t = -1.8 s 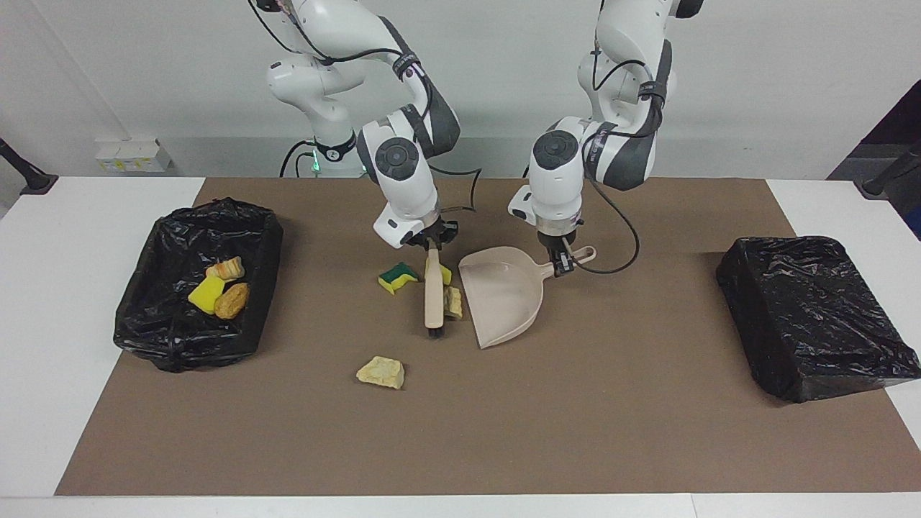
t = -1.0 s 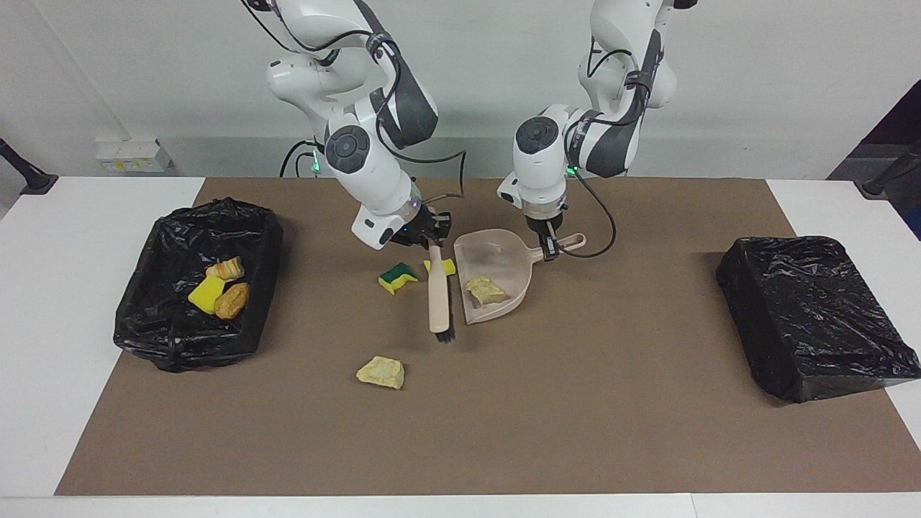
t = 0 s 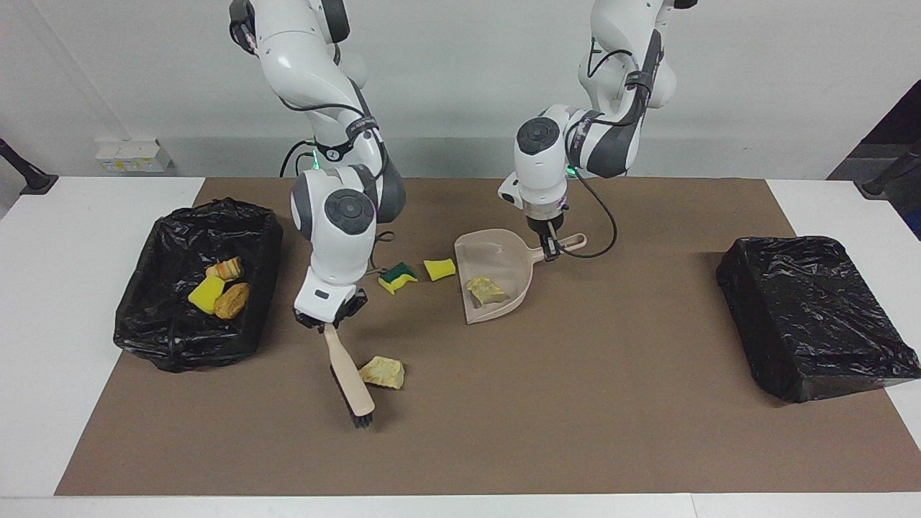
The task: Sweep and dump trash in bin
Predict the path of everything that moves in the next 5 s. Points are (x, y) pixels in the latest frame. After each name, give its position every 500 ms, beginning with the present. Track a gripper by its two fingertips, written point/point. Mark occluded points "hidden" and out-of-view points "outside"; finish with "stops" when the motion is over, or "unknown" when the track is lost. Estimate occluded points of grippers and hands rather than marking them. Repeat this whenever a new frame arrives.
beige hand brush: (348, 373) (392, 345) (421, 315) (367, 302) (351, 284) (371, 270) (410, 267) (459, 262) (455, 265) (442, 272) (418, 300)
beige dustpan: (498, 272) (500, 272) (509, 281) (514, 285) (512, 286) (512, 286) (513, 286) (515, 286) (515, 282) stops
green and yellow sponge piece: (397, 278) (397, 278) (397, 278) (397, 278) (397, 278) (401, 278) (419, 276) hidden hidden (492, 246) (493, 252)
yellow sponge piece: (439, 268) (439, 268) (439, 268) (439, 268) (439, 268) (439, 268) (451, 267) (475, 268) (504, 261) (522, 253) (525, 256)
bread piece: (486, 291) (489, 291) (502, 300) (508, 305) (507, 305) (507, 305) (507, 305) (508, 305) (507, 300) (505, 294) (513, 298)
bread piece: (381, 373) (417, 349) (446, 327) (455, 319) (453, 321) (453, 321) (454, 321) (455, 320) (459, 323) stops
robot's left gripper: (546, 250)/(549, 260) (548, 250)/(551, 261) (556, 254)/(561, 264) (560, 255)/(566, 265) (560, 257)/(565, 268) (561, 258)/(566, 269) (561, 259)/(566, 269) (563, 259)/(568, 269) (564, 259)/(568, 270) (565, 254)/(568, 264) (565, 253)/(571, 263)
robot's right gripper: (321, 330)/(333, 327) (355, 315)/(366, 311) (403, 276)/(413, 271) (344, 263)/(355, 260) (341, 247)/(352, 246) (368, 232)/(379, 232) (418, 237)/(428, 238) (472, 230)/(481, 231) (497, 223)/(507, 223) (439, 237)/(450, 236) (406, 266)/(417, 265)

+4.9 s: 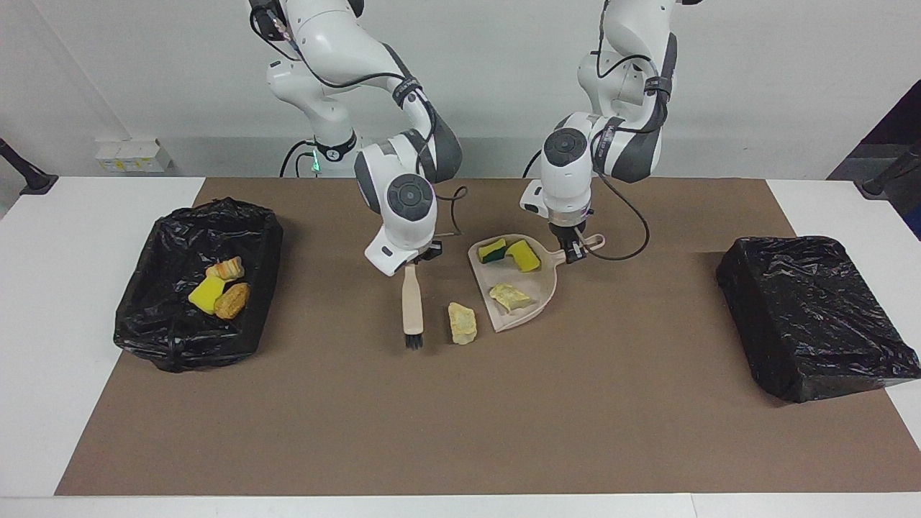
beige hand brush: (412, 301) (451, 297) (497, 273) (472, 279) (438, 268) (439, 244) (481, 210) (496, 199) stops
beige dustpan: (518, 278) (528, 288) (531, 292) (538, 292) (584, 286) (671, 271) (767, 253) (847, 266) (875, 289) (888, 276) (883, 255)
green and yellow sponge piece: (492, 250) (499, 260) (512, 259) (519, 260) (564, 253) (645, 236) (737, 217) (813, 228) (839, 254) (857, 250) (820, 270)
yellow sponge piece: (524, 255) (532, 263) (539, 269) (548, 273) (595, 268) (679, 251) (776, 232) (858, 242) (887, 263) (830, 291) (838, 311)
bread piece: (511, 296) (525, 306) (540, 307) (541, 307) (587, 302) (673, 287) (772, 270) (856, 282) (871, 310) (821, 329) (806, 336)
bread piece: (462, 324) (476, 314) (518, 288) (522, 284) (566, 277) (650, 261) (746, 242) (823, 255) (842, 281) (794, 300) (791, 302)
robot's left gripper: (565, 252)/(570, 262) (574, 257)/(580, 267) (577, 261)/(583, 270) (588, 269)/(593, 279) (631, 269)/(636, 280) (722, 249)/(730, 261) (829, 225)/(839, 237) outside outside outside outside
robot's right gripper: (404, 262)/(415, 262) (433, 262)/(443, 260) (464, 246)/(472, 241) (443, 250)/(452, 244) (417, 230)/(427, 227) (420, 210)/(431, 208) (475, 176)/(485, 175) (488, 175)/(497, 175) (488, 177)/(502, 176) (475, 173)/(510, 173) (408, 185)/(449, 183)

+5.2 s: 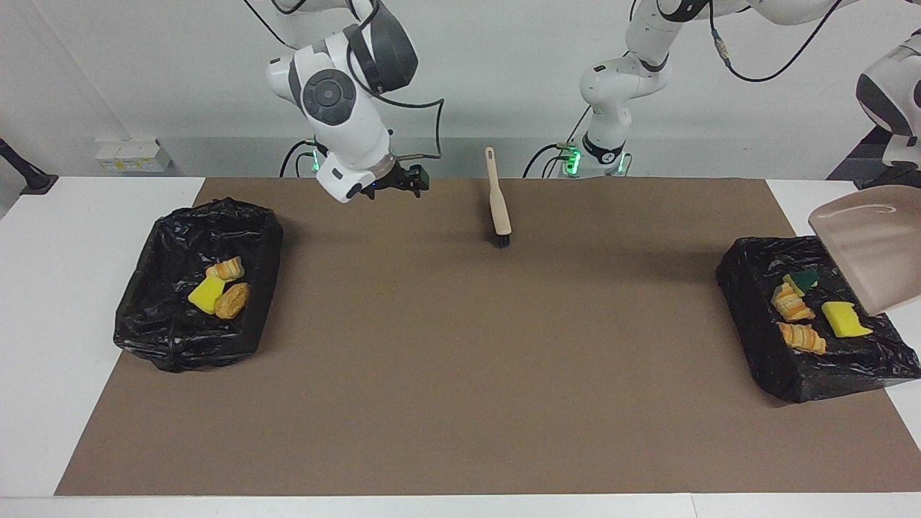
beige dustpan: (881, 246) (773, 285) (665, 324) (589, 348) (542, 352) (523, 359) (510, 362) stops
robot's left gripper: outside (832, 239)/(845, 251) (687, 267)/(702, 274) (577, 287)/(591, 288) (519, 293)/(533, 292) (501, 306)/(515, 305) (499, 306)/(513, 307) (506, 292)/(545, 292) (597, 240)/(641, 244) (658, 198)/(705, 204) (699, 179)/(752, 186)
robot's right gripper: (375, 196)/(417, 194) (298, 216)/(344, 213) (240, 215)/(289, 214) (185, 213)/(236, 213) (190, 174)/(243, 177) (191, 178)/(243, 181) (210, 193)/(263, 193) (210, 193)/(264, 193) (208, 193)/(261, 194) (192, 192)/(245, 194) (190, 192)/(242, 195)

